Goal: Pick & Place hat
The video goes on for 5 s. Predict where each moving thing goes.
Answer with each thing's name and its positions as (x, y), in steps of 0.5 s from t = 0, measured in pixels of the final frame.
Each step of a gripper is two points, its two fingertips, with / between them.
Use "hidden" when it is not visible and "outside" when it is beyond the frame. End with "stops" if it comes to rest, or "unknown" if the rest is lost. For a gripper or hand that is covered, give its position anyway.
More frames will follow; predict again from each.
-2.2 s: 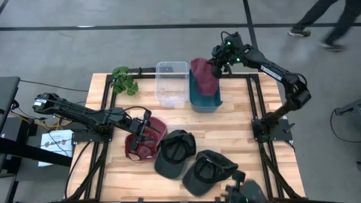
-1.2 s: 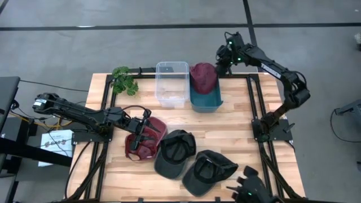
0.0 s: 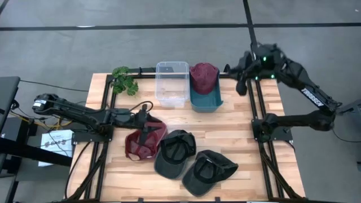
maroon cap: (146, 139) (146, 139) (146, 139) (146, 139) (146, 139) (146, 139) (147, 138) (144, 149) (145, 157) (150, 157) (148, 159)
robot's left gripper: (162, 123)/(161, 128) (153, 147)/(152, 151) (144, 164)/(143, 168) (139, 163)/(139, 167) (140, 157)/(139, 162) (141, 157)/(141, 162) (145, 156)/(145, 156) (143, 148)/(143, 148) (144, 154)/(144, 154) (147, 157)/(147, 158) (148, 155)/(147, 156)
robot's right gripper: (225, 75)/(225, 72) (215, 108)/(216, 105) (209, 136)/(209, 133) (203, 146)/(203, 143) (203, 146)/(203, 143) (204, 146)/(204, 143) (203, 148)/(203, 145) (190, 154)/(190, 151) (175, 154)/(175, 151) (168, 160)/(166, 157) (165, 163)/(162, 158)

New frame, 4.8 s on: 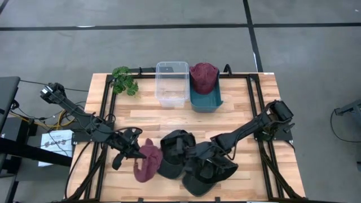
maroon cap: (148, 161) (149, 156) (150, 151) (151, 152) (152, 155) (156, 158) (166, 164) (171, 161) (174, 155) (176, 152) (176, 156)
robot's left gripper: (147, 156)/(147, 157) (148, 155)/(147, 156) (150, 149)/(150, 150) (151, 148)/(151, 149) (150, 151)/(148, 154) (150, 150)/(147, 157) (149, 145)/(148, 150) (151, 146)/(150, 149) (161, 136)/(160, 140) (177, 140)/(176, 144) (178, 154)/(176, 158)
robot's right gripper: (167, 161)/(165, 157) (161, 164)/(158, 160) (158, 156)/(156, 153) (157, 150)/(157, 150) (160, 155)/(160, 155) (165, 160)/(165, 160) (178, 166)/(178, 166) (184, 152)/(184, 152) (179, 149)/(179, 149) (179, 146)/(179, 146) (176, 141)/(176, 141)

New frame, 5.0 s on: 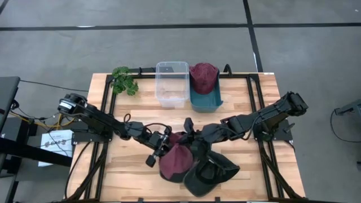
maroon cap: (176, 156) (178, 156) (183, 157) (191, 161) (193, 157) (197, 149) (206, 140) (207, 129) (206, 120) (207, 105) (205, 85)
robot's left gripper: (178, 154)/(176, 158) (182, 150)/(181, 153) (181, 149)/(180, 152) (181, 149)/(180, 152) (179, 155)/(177, 158) (177, 161)/(175, 164) stops
robot's right gripper: (176, 141)/(176, 141) (175, 150)/(175, 150) (192, 157)/(192, 157) (205, 163)/(205, 163) (208, 157)/(208, 157) (210, 146)/(210, 146) (213, 136)/(213, 136) (215, 124)/(215, 124) (214, 112)/(214, 112) (213, 97)/(213, 97) (213, 77)/(213, 77)

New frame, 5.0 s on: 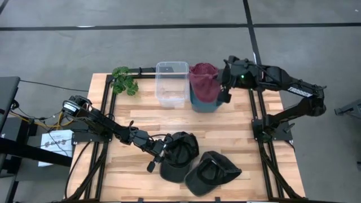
robot's left gripper: (177, 160)/(175, 164) (177, 160)/(175, 164) (176, 160)/(174, 163) (176, 160)/(174, 163) (176, 160)/(174, 163) (176, 160)/(174, 164) (176, 160)/(174, 164) (171, 164)/(169, 167) (163, 167)/(161, 170) (168, 161)/(166, 165) (167, 161)/(165, 164)
robot's right gripper: (213, 77)/(213, 77) (212, 71)/(212, 71) (207, 72)/(207, 72) (204, 74)/(204, 74) (206, 75)/(206, 75) (206, 79)/(207, 75) (215, 80)/(217, 76) (220, 114)/(222, 110) (212, 144)/(215, 140) (203, 167)/(205, 162) (203, 170)/(205, 166)

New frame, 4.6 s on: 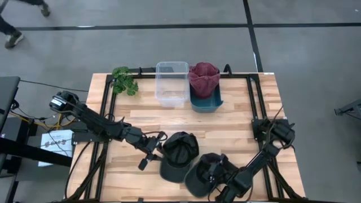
dark gray cap: (179, 156) (179, 156) (179, 156) (179, 156) (178, 157) (178, 157) (177, 153) (175, 149) (173, 154) (167, 146) (167, 147)
robot's left gripper: (169, 158)/(167, 162) (166, 161)/(164, 164) (168, 149)/(167, 152) (167, 142)/(167, 146) (168, 141)/(167, 145) (167, 144)/(166, 149) (168, 141)/(167, 146) (169, 135)/(169, 136) (166, 138)/(166, 138) (161, 134)/(161, 134) (160, 141)/(160, 141)
robot's right gripper: (202, 168)/(204, 164) (203, 170)/(205, 166) (200, 172)/(202, 167) (199, 173)/(201, 168) (199, 173)/(201, 168) (199, 173)/(201, 168) (199, 173)/(201, 168) (199, 173)/(201, 168) (199, 172)/(201, 168) (198, 170)/(200, 166) (193, 159)/(196, 155)

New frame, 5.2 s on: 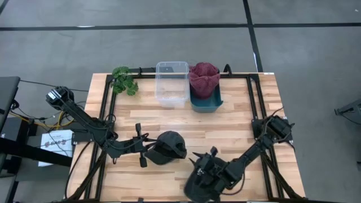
dark gray cap: (166, 148) (166, 148) (166, 147) (169, 145) (174, 141) (178, 135) (181, 128) (182, 120) (180, 115) (180, 110) (181, 110)
robot's left gripper: (161, 141)/(161, 141) (161, 141)/(161, 141) (161, 142)/(161, 142) (161, 145)/(161, 145) (161, 151)/(161, 151) (165, 146)/(165, 146) (167, 144)/(167, 144) (173, 143)/(173, 143) (174, 134)/(174, 138) (176, 131)/(177, 137) (174, 125)/(176, 131)
robot's right gripper: (189, 158)/(192, 153) (181, 160)/(187, 149) (178, 149)/(185, 141) (182, 144)/(182, 144) (185, 132)/(185, 132) (188, 119)/(188, 119) (186, 117)/(186, 117) (188, 105)/(189, 105) (188, 103)/(188, 103) (185, 97)/(185, 97) (182, 108)/(182, 108)

